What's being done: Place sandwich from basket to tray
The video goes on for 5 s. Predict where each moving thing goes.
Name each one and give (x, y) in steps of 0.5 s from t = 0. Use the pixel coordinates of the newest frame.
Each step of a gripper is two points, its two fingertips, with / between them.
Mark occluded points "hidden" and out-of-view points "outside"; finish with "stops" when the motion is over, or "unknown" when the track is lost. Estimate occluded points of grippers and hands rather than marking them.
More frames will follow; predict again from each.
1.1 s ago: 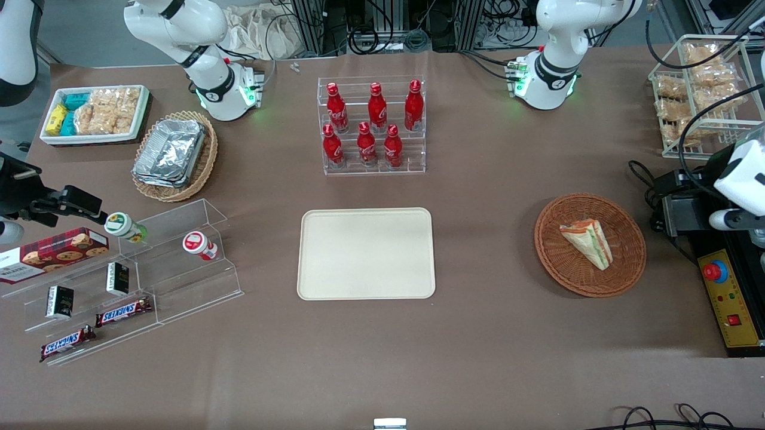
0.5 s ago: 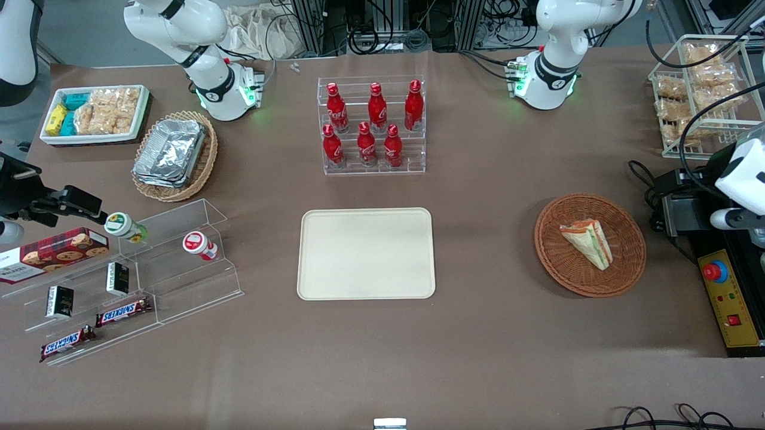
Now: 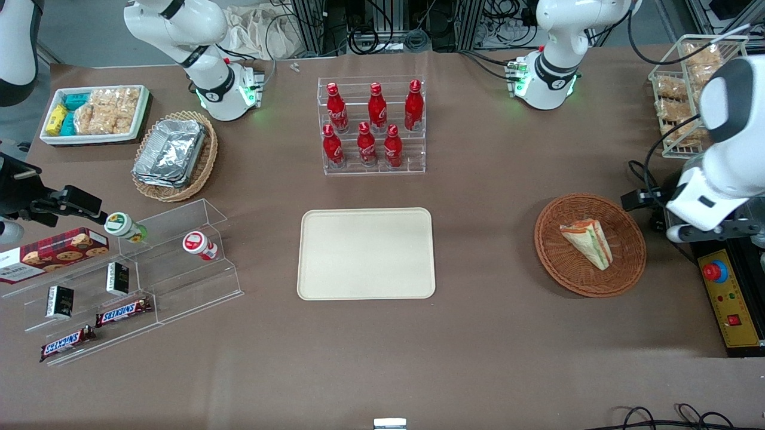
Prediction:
wrapped triangular sandwich: (589, 242) (589, 242) (589, 242) (589, 242) (589, 242) (610, 231) (617, 212) (562, 207) (497, 219) (460, 232) (424, 245)
gripper: (626, 209)/(669, 204) (601, 223)/(634, 211) (580, 234)/(608, 221) (576, 241)/(603, 228) (579, 246)/(599, 233) (604, 235)/(609, 231) (631, 210)/(637, 206) (558, 194)/(566, 193) (459, 202)/(465, 203) (424, 230)/(430, 230) (412, 240)/(417, 241)

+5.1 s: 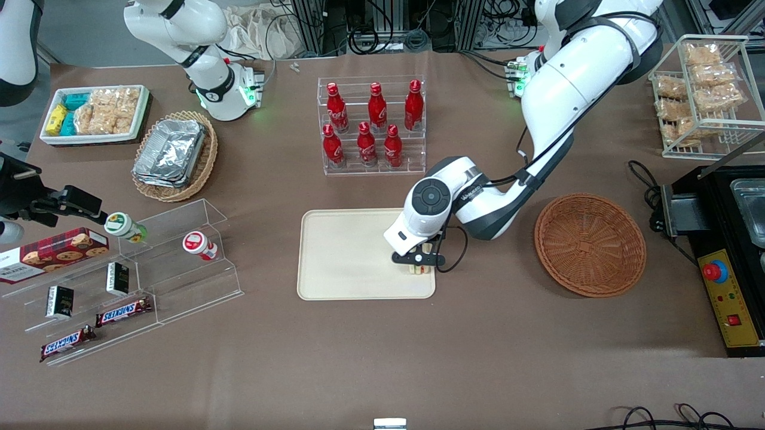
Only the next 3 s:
gripper: (410, 241)/(419, 241) (411, 241)/(441, 239) (485, 222)/(525, 220) (585, 198)/(633, 193) (618, 194)/(664, 187) (642, 195)/(689, 188) (660, 193)/(709, 186)

